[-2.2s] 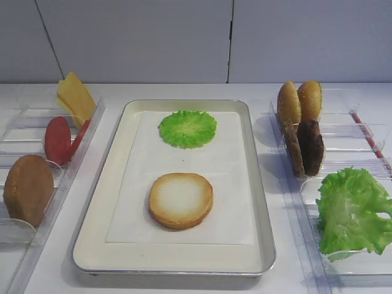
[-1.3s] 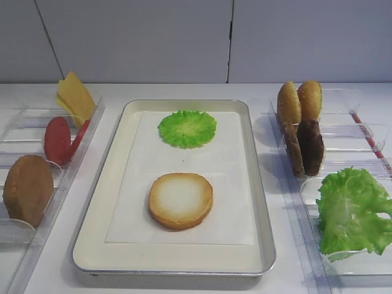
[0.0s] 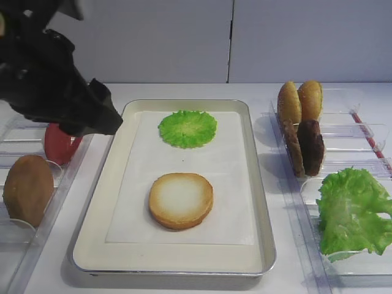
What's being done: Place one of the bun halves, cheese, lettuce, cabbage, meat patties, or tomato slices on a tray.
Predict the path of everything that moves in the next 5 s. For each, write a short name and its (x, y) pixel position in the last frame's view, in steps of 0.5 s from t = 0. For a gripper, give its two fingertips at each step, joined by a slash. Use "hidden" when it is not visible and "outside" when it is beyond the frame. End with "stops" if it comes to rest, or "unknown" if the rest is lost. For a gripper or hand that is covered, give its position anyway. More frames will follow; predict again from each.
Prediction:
red tomato slice: (77, 142) (77, 142) (77, 142) (76, 142) (75, 142) (74, 142) (75, 140) (91, 132) (129, 130) (154, 151) (179, 171)
robot's left gripper: (86, 110)/(114, 125) (70, 123)/(98, 136) (71, 129)/(98, 143) (75, 131)/(100, 145) (77, 129)/(95, 140) (84, 132)/(88, 134) (83, 133)/(87, 135) (101, 111)/(106, 113) (137, 114)/(143, 116) (152, 134)/(156, 133) (169, 156)/(172, 153)

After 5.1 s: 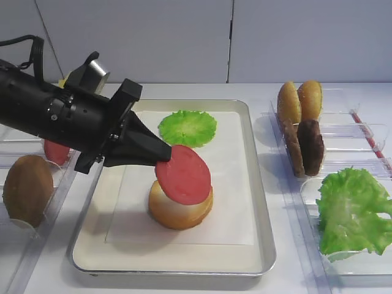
red tomato slice: (183, 175) (175, 176) (177, 172) (181, 172) (182, 179) (183, 184) (183, 182) (183, 180) (183, 180) (184, 183) (183, 187)
robot's left gripper: (169, 160)/(172, 157) (163, 164)/(166, 161) (166, 158)/(168, 155) (166, 161)/(169, 158) (172, 167)/(175, 164) (170, 171)/(173, 168) (171, 167)/(174, 164) (171, 168)/(174, 165) (171, 168)/(174, 165) (172, 169)/(175, 166) (172, 179)/(176, 175)

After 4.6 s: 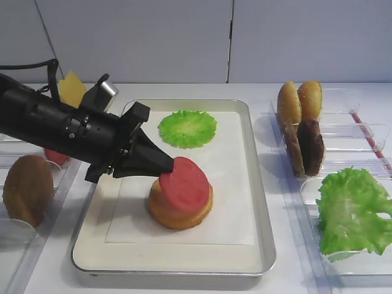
red tomato slice: (184, 184) (182, 188) (179, 192) (172, 194) (168, 195) stops
toasted bun half: (181, 200) (181, 200) (181, 200) (176, 201) (172, 201) stops
robot's left gripper: (172, 173)/(175, 169) (172, 179)/(176, 175) (164, 184)/(182, 167) (155, 182)/(177, 169) (157, 160)/(179, 149) (124, 100)/(149, 97) (24, 39)/(61, 47) outside outside outside outside

